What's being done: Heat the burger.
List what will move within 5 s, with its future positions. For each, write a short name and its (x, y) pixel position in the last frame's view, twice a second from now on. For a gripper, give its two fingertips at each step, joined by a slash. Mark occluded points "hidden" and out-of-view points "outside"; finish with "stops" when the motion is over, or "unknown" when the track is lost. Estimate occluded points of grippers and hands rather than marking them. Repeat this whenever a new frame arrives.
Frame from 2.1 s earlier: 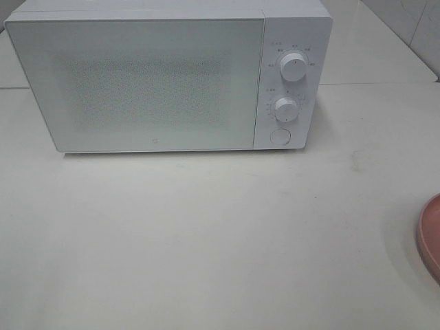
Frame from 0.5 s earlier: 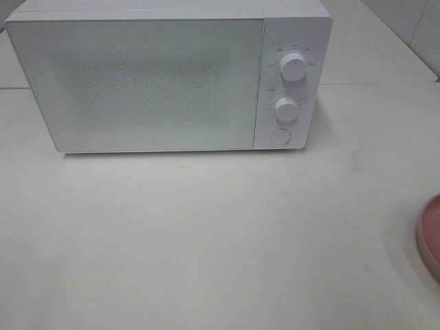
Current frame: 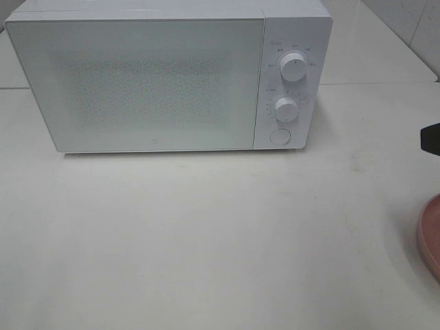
black robot gripper: outside (417, 108)/(422, 107) (382, 118)/(388, 117) (362, 137)/(367, 136) (312, 146)/(318, 145) (309, 154)/(315, 153) (322, 146)/(327, 148) (335, 156)/(336, 161) (328, 164)/(329, 168) (311, 153)/(312, 158) (295, 143)/(295, 147)

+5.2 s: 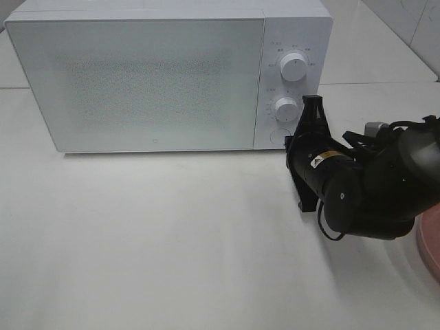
white microwave door: (142, 85) (142, 85) (142, 85) (142, 85) (142, 86) (142, 86) (112, 125) (94, 144) (91, 147) stops
black robot gripper: (288, 139)/(289, 143) (281, 140)/(282, 144) (276, 138)/(277, 142) (277, 136)/(277, 140) (277, 135)/(278, 139) (277, 133)/(278, 138) (277, 133)/(277, 138) (279, 131)/(280, 135) (281, 136)/(282, 140) (273, 148)/(276, 152) (281, 171)/(284, 175)

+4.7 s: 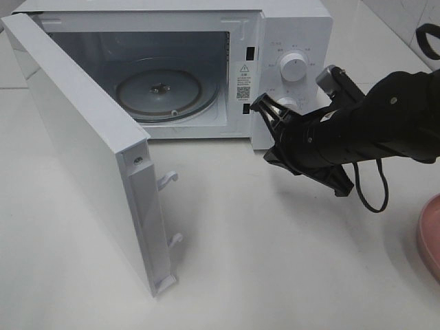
black robot gripper: (268, 153)/(271, 157) (289, 183)/(293, 186) (309, 213)/(316, 215) (348, 220)/(362, 221) (365, 231)/(407, 229) (379, 236)/(422, 234) (411, 248)/(439, 242) (408, 243)/(439, 235) (396, 252)/(439, 241) (399, 261)/(439, 245) (402, 263)/(437, 249)

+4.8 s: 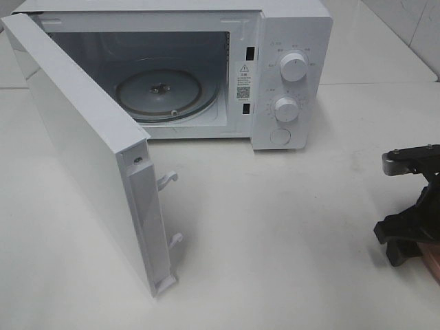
pink plate: (439, 242) (439, 242) (439, 242) (439, 238) (439, 232) hidden hidden hidden (416, 184) (373, 183) (334, 179)
burger: hidden hidden hidden hidden hidden hidden hidden hidden (422, 160) (377, 156) (320, 149)
black robot gripper: (395, 263)/(439, 246) (412, 263)/(433, 252) (423, 263)/(431, 256) (428, 263)/(435, 256) (435, 262)/(439, 255) (438, 260)/(439, 252) (439, 258)/(439, 249) (439, 247)/(439, 237) (428, 240)/(429, 229) (399, 237)/(400, 225) (371, 228)/(373, 216)

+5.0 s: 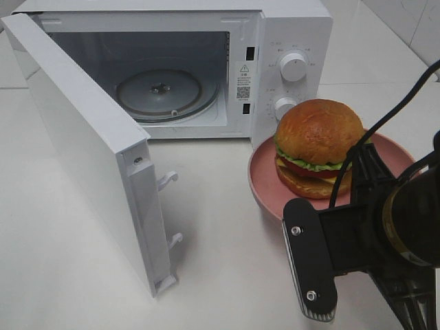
pink plate: (334, 179) (303, 181) (288, 183) (275, 183) (268, 171) (255, 157) (234, 152) (205, 144) (180, 133) (165, 119) (160, 108)
burger: (320, 149) (288, 151) (272, 154) (258, 156) (251, 145) (238, 128) (217, 124) (190, 117) (168, 109) (154, 100) (148, 88)
black robot gripper: (371, 228)/(373, 216) (348, 224)/(351, 212) (340, 218)/(343, 206) (333, 212)/(337, 201) (328, 200)/(332, 189) (315, 187)/(319, 176) (291, 181)/(295, 170) (253, 167)/(256, 157) (220, 152)/(222, 143) (197, 138)/(200, 129) (183, 129)/(185, 120)

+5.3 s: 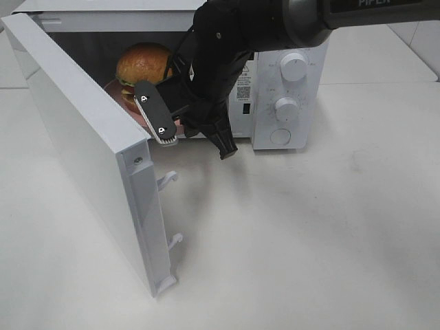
pink plate: (161, 102) (162, 96) (162, 94) stops
burger: (148, 79) (152, 72) stops
black robot gripper: (178, 124)/(180, 116) (173, 120)/(175, 111) (172, 121)/(174, 109) (171, 122)/(173, 106) (170, 124)/(173, 103) (189, 134)/(192, 101) (211, 133)/(214, 98) (234, 129)/(237, 93) outside outside outside

